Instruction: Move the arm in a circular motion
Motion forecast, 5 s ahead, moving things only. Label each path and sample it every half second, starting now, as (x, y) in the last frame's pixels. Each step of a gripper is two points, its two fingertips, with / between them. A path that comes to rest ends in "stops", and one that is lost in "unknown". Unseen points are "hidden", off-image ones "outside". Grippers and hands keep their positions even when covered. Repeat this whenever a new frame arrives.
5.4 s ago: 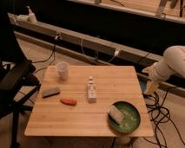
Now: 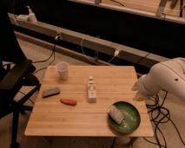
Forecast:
robot's right gripper: (136, 101)/(134, 87) (129, 102)/(127, 88) (128, 100)/(125, 87) (124, 89)/(124, 87) (121, 80)/(121, 79) (118, 81)/(117, 73) (120, 82)/(118, 73) (120, 83)/(118, 73) (119, 82)/(117, 74) (117, 78)/(117, 77) (118, 78)/(117, 75)

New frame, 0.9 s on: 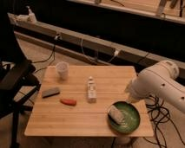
robot's right gripper: (129, 102)/(126, 88) (125, 92)/(124, 89) (122, 82)/(121, 81) (117, 80)/(117, 74) (121, 81)/(119, 72) (119, 82)/(117, 73) (121, 83)/(118, 74) (117, 78)/(116, 77) (118, 78)/(118, 76) (117, 82)/(116, 73) (117, 81)/(115, 73)

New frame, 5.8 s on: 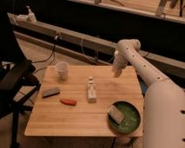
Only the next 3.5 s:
robot's right gripper: (117, 80)/(114, 72) (114, 78)/(114, 76) (108, 72)/(108, 70) (101, 75)/(101, 74) (106, 84)/(105, 83) (111, 89)/(106, 81) (113, 89)/(107, 80) (115, 87)/(109, 79)

